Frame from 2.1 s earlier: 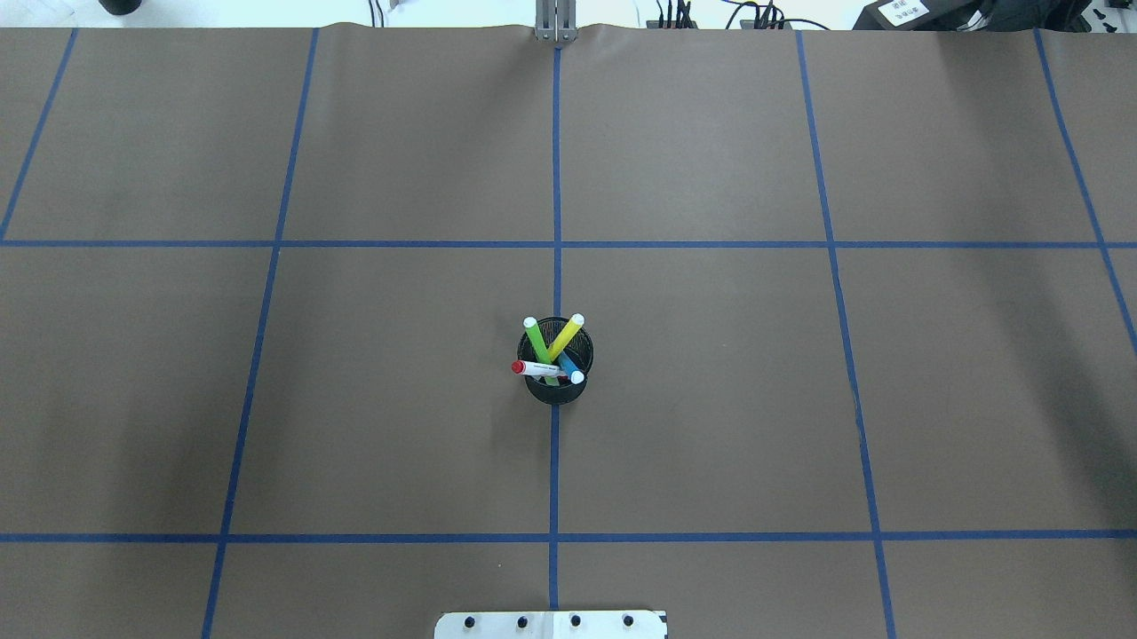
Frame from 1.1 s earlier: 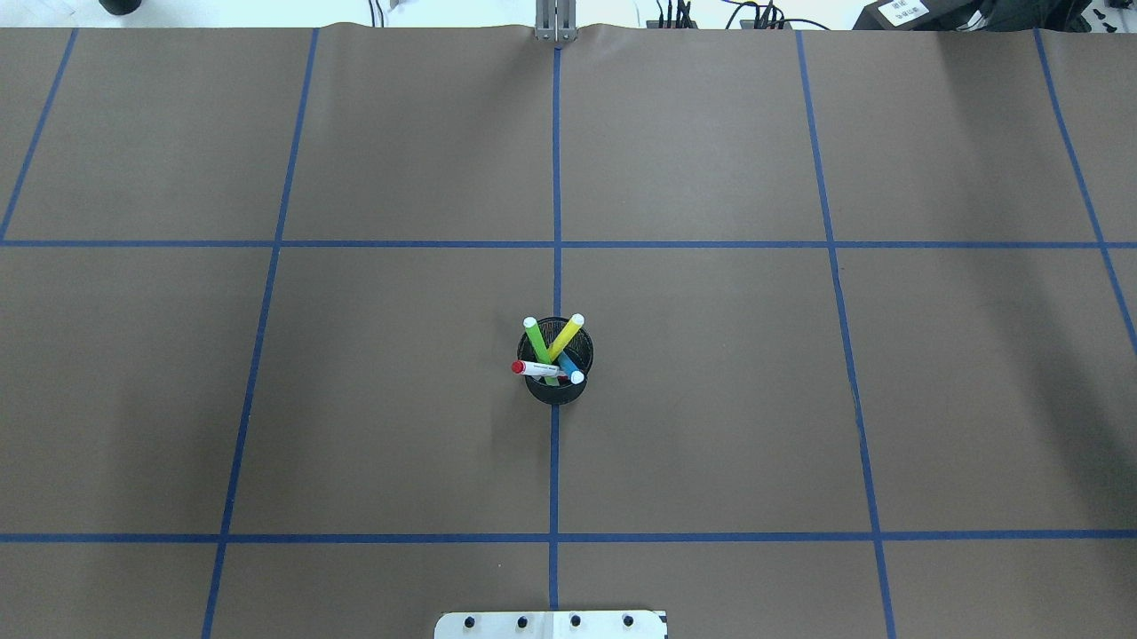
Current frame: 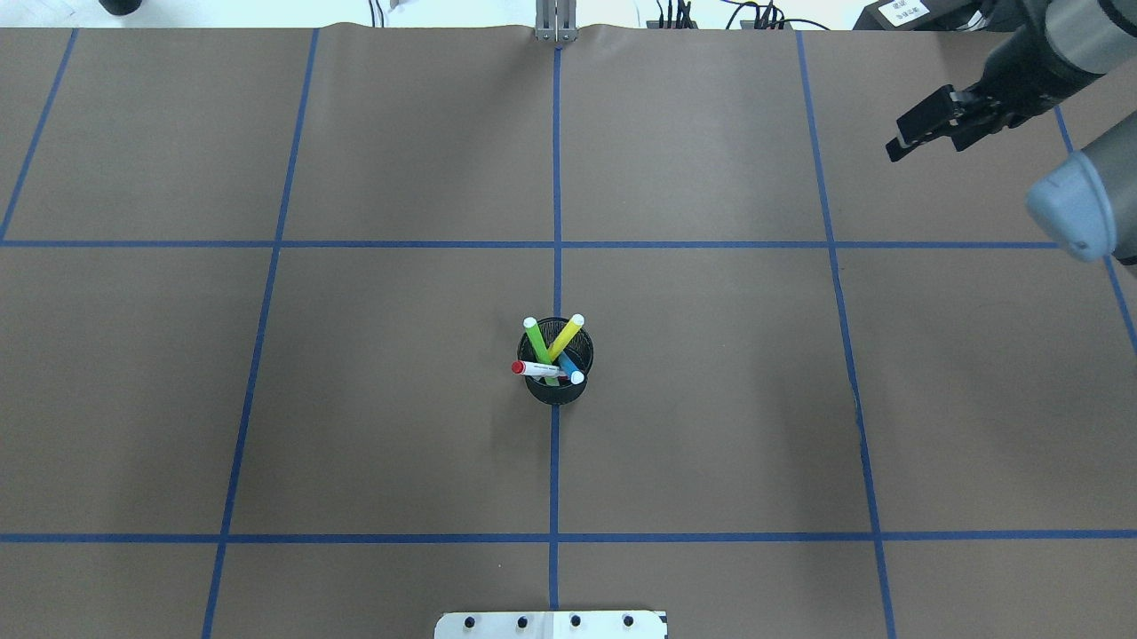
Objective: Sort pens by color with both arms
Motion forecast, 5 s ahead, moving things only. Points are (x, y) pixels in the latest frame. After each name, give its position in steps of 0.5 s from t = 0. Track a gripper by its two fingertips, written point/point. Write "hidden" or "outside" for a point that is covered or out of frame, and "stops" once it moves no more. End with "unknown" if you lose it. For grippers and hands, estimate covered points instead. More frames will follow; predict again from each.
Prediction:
robot's left gripper: outside outside/(22, 112) (37, 122)/(101, 130) (52, 130)/(115, 138) (60, 134)/(122, 143) stops
robot's right gripper: (892, 155)/(953, 145) (761, 171)/(829, 176) (663, 227)/(736, 242) (605, 311)/(679, 320) (572, 361)/(631, 365) (557, 381)/(601, 382) (562, 383)/(597, 381) (563, 383)/(590, 379) stops

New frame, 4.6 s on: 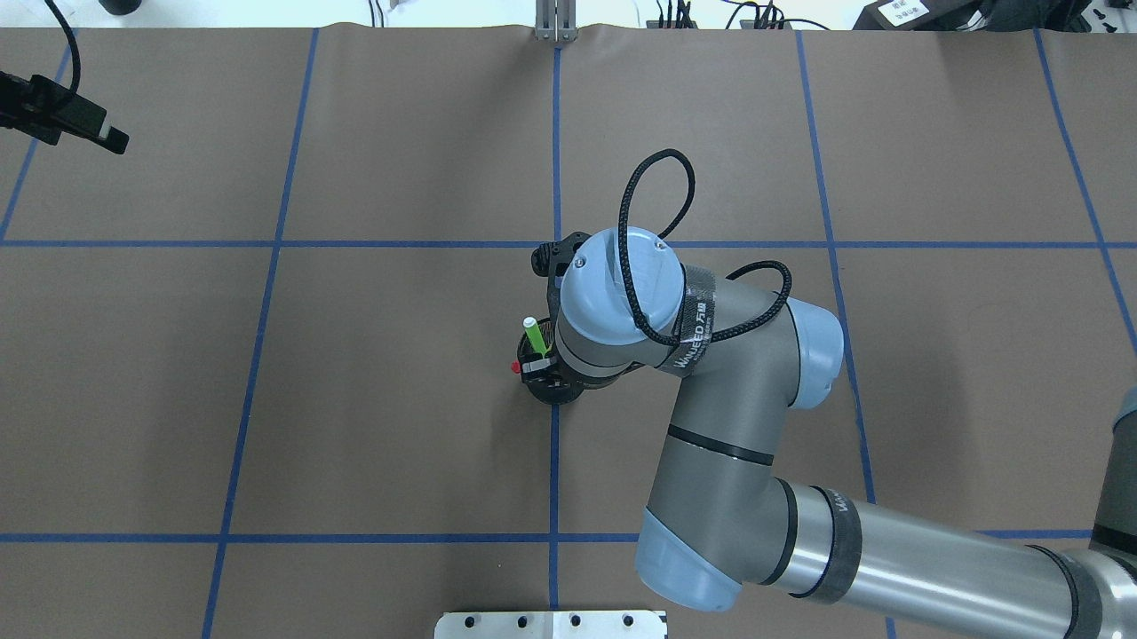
blue pen: hidden hidden hidden hidden hidden (570, 304) hidden hidden (652, 143) (646, 169) (653, 171)
robot's right gripper: (565, 379)/(589, 375) (565, 382)/(588, 378) (567, 382)/(583, 380) (563, 380)/(578, 377) (582, 358)/(597, 356) (597, 286)/(614, 285) (611, 212)/(626, 211) (624, 156)/(637, 155) (643, 150)/(656, 150) (636, 170)/(649, 170) (619, 168)/(661, 168)

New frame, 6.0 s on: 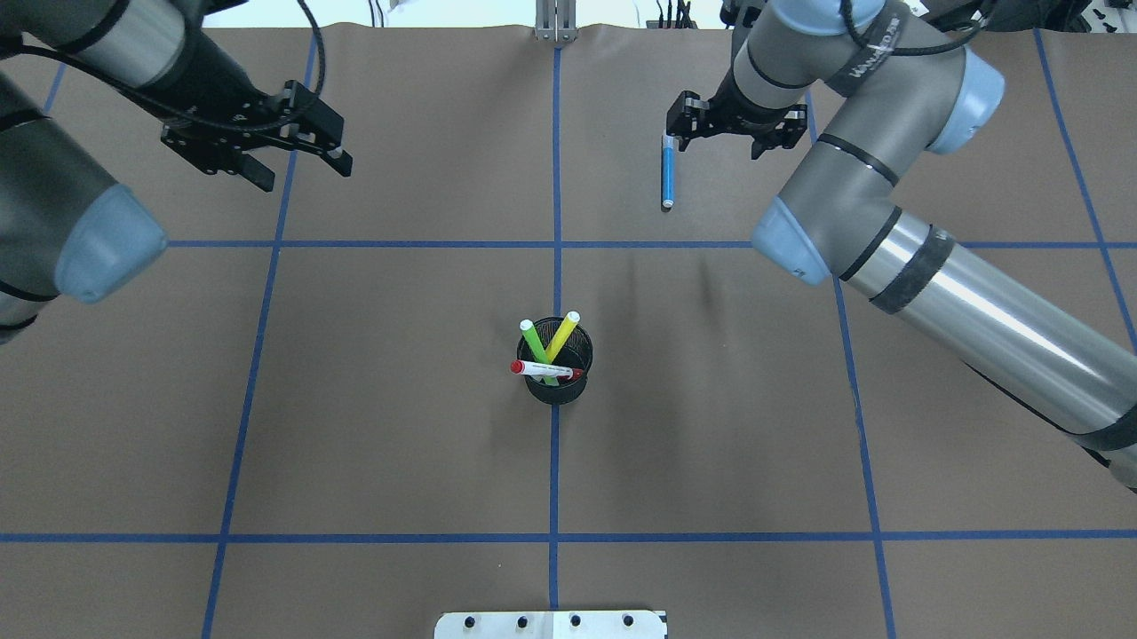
white marker with red cap: (547, 371) (547, 371) (547, 371) (547, 371) (547, 371) (547, 371) (547, 368) (548, 364) (555, 365) (562, 360) (558, 335)
robot's left gripper: (280, 184)/(351, 172) (405, 272)/(483, 262) (470, 310)/(542, 307) (490, 341)/(536, 342) (510, 368)/(541, 370) (512, 374)/(537, 375) (514, 379)/(536, 381) (520, 380)/(534, 381) (530, 381)/(544, 382) (524, 382)/(539, 384) (515, 358)/(531, 359)
robot's right gripper: (687, 146)/(753, 153) (770, 177)/(843, 176) (803, 201)/(876, 196) stops

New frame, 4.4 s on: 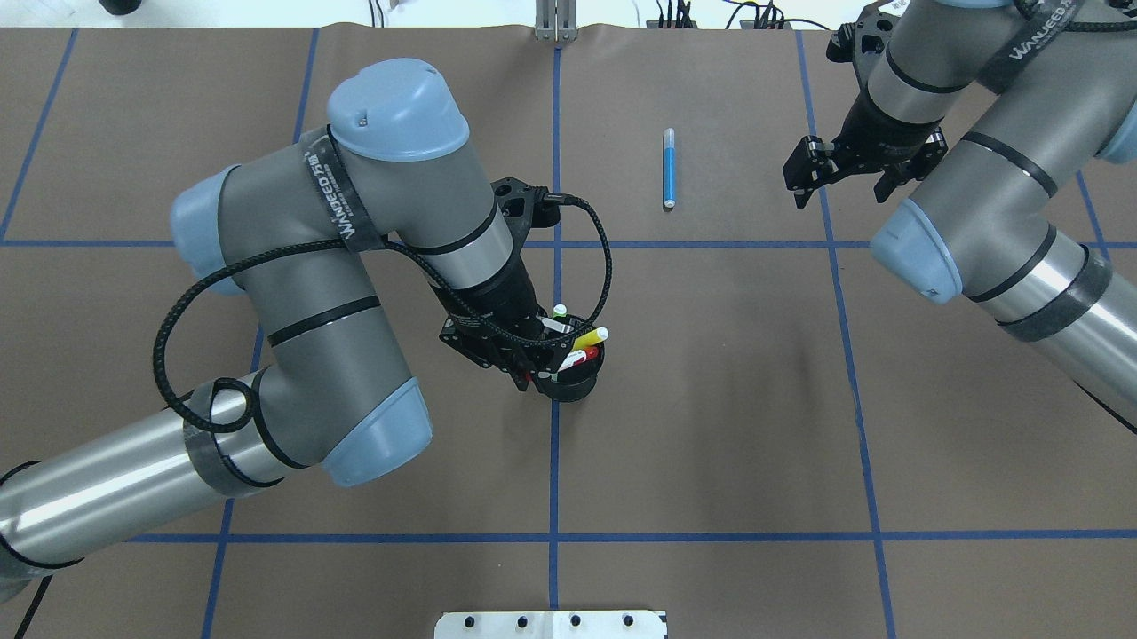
white marker with red cap: (563, 364) (558, 341) (559, 277) (561, 207) (582, 163) (617, 138) (624, 145) (627, 156) (630, 167) stops
robot's left gripper: (528, 382)/(543, 384) (514, 364)/(530, 365) (513, 302)/(529, 301) (543, 226)/(557, 223) (584, 168)/(597, 164) (606, 155)/(617, 152) (621, 171)/(636, 168) (611, 180)/(655, 170) (610, 177)/(674, 164) (540, 181)/(613, 173) (379, 200)/(457, 207)
robot's right gripper: (800, 203)/(874, 197) (799, 202)/(873, 196) (800, 200)/(873, 195) (811, 196)/(884, 190) (841, 198)/(913, 190) (857, 202)/(929, 194) (860, 205)/(931, 197) (858, 204)/(929, 196) (848, 196)/(920, 189) (820, 182)/(894, 182) (704, 203)/(776, 220)

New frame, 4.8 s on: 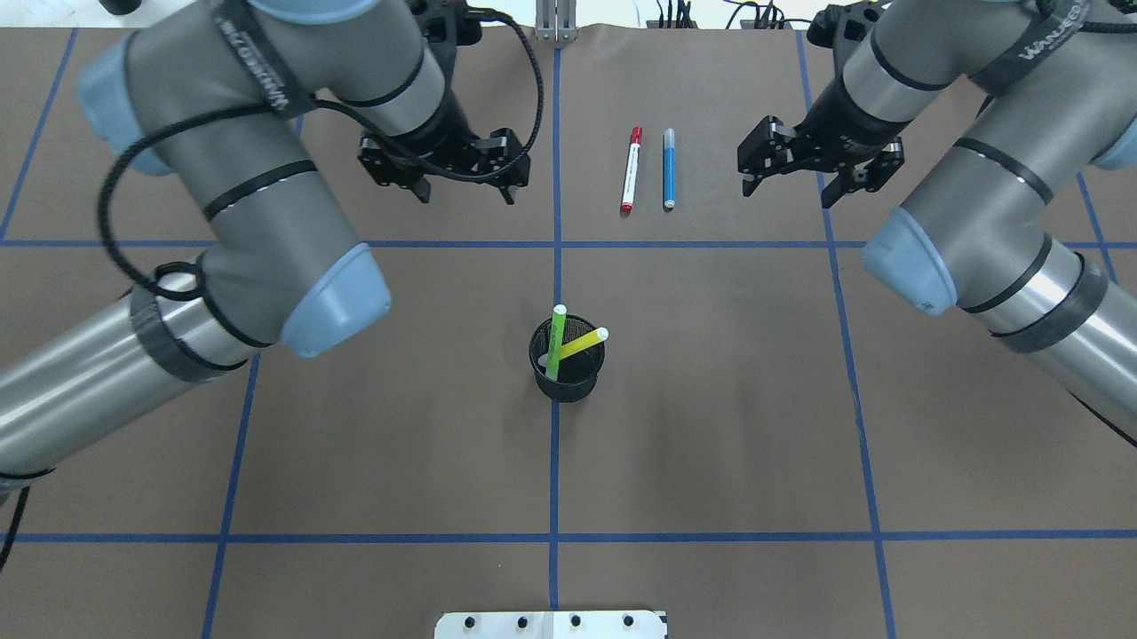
robot's left gripper: (426, 194)/(503, 197) (315, 205)/(390, 220) (281, 210)/(351, 230) (252, 212)/(319, 234) stops
robot's right gripper: (743, 192)/(816, 203) (635, 233)/(705, 255) (571, 261)/(639, 279) (521, 278)/(583, 291) (518, 297)/(564, 303) (533, 299)/(578, 301) (539, 309)/(579, 309) (543, 317)/(573, 317) (543, 320)/(571, 319) (546, 321)/(562, 321) (545, 319)/(560, 318)

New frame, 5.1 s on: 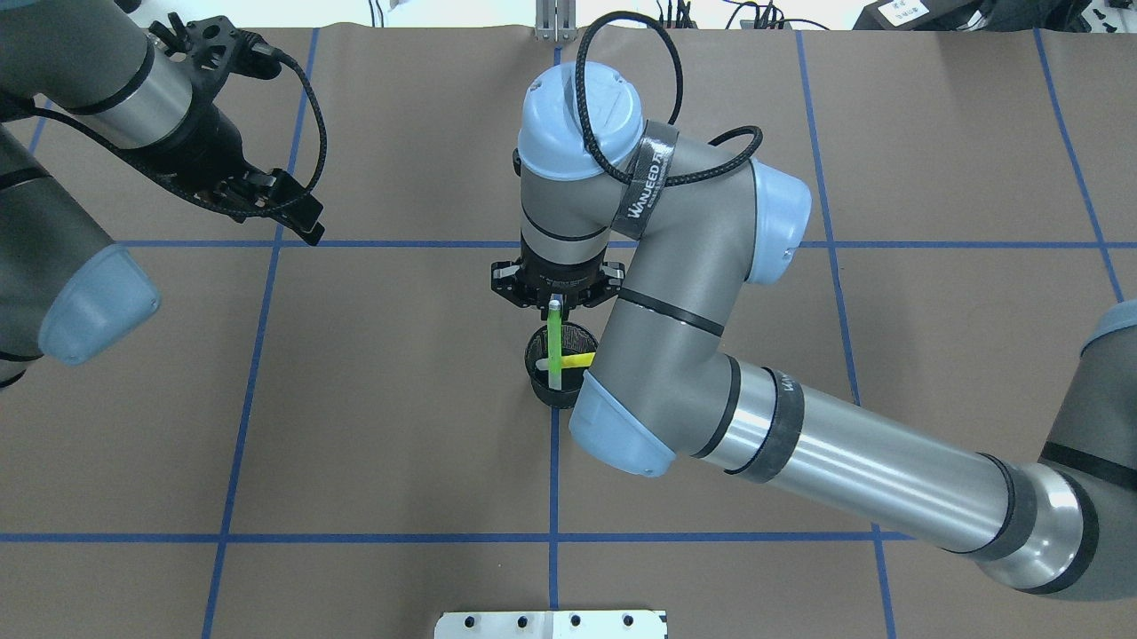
green pen: (554, 344) (566, 269) (576, 169) hidden hidden hidden hidden hidden (574, 179) stops
robot's left gripper: (249, 216)/(316, 237) (251, 215)/(318, 236) (251, 215)/(318, 236) (252, 218)/(318, 239) (253, 220)/(318, 241) (254, 222)/(320, 243) (255, 222)/(320, 243) (256, 221)/(322, 242) (266, 222)/(335, 237) (326, 224)/(404, 223) (438, 240)/(520, 222)
robot's right gripper: (546, 312)/(561, 312) (562, 237)/(578, 237) (570, 147)/(586, 148) (573, 79)/(588, 81) (580, 63)/(594, 65) (579, 86)/(592, 88) (567, 110)/(592, 112) (555, 106)/(590, 110) (557, 92)/(606, 99) (603, 114)/(669, 123) (685, 151)/(752, 157)

